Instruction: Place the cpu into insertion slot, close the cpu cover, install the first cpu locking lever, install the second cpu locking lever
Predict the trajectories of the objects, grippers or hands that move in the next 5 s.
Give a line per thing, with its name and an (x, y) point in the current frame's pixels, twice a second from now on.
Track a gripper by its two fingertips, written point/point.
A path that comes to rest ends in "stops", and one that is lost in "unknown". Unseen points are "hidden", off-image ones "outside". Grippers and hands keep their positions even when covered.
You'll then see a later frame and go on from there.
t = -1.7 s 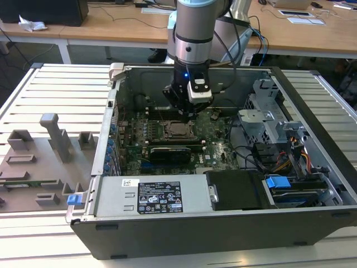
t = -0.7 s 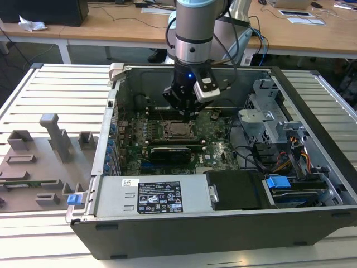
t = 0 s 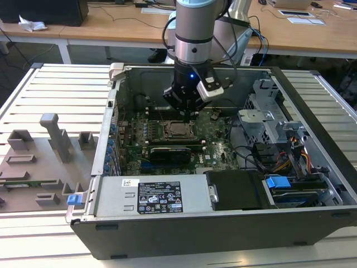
gripper: (187, 122)/(186, 122) (187, 122)/(187, 122) (187, 122)/(187, 122) (187, 122)/(187, 122) (187, 122)/(187, 122) (187, 121)/(187, 121) (188, 120)/(187, 120) (188, 118)/(187, 118) (188, 116)/(188, 116) (188, 114)/(188, 114) (189, 112)/(188, 112)

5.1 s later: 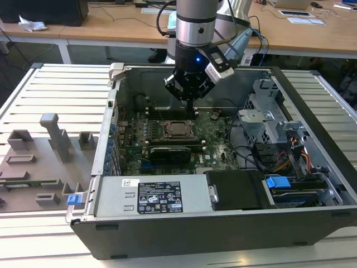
gripper: (189, 112)/(188, 112) (189, 112)/(188, 112) (185, 112)/(184, 112) (179, 112)/(179, 112) (176, 112)/(175, 112) (174, 112)/(173, 112) (171, 112)/(171, 112) (168, 112)/(167, 112) (166, 112)/(166, 112) (165, 110)/(165, 110) (156, 110)/(155, 110)

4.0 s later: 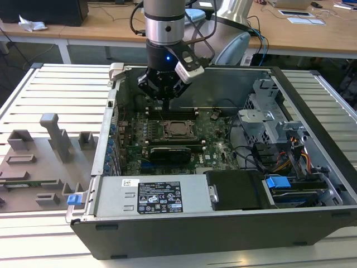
metal CPU locking lever: (160, 114) (160, 114) (160, 114) (160, 114) (160, 114) (160, 114) (160, 114) (160, 114) (160, 114) (162, 113) (167, 113)
gripper: (166, 112)/(166, 112) (165, 110)/(165, 110) (156, 110)/(155, 110) (149, 110)/(149, 110) (146, 109)/(145, 109) (145, 109)/(145, 109) (147, 108)/(147, 108) (150, 108)/(150, 108) (153, 107)/(153, 107) (157, 107)/(157, 107) (164, 107)/(163, 107)

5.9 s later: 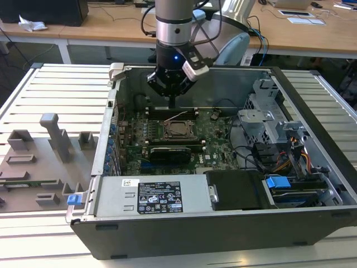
gripper: (172, 108)/(172, 108) (171, 108)/(171, 108) (171, 108)/(171, 108) (171, 107)/(171, 107) (171, 107)/(171, 107) (171, 109)/(171, 109) (171, 111)/(171, 111) (171, 113)/(171, 113) (173, 114)/(173, 114) (175, 115)/(175, 115) (177, 116)/(177, 116)

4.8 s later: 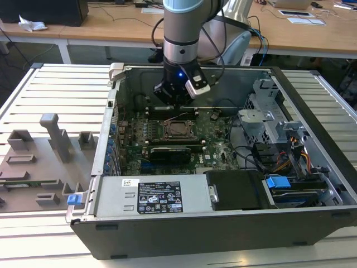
gripper: (177, 115)/(176, 115) (179, 116)/(179, 116) (180, 118)/(180, 118) (182, 119)/(182, 119) (183, 120)/(182, 120) stops

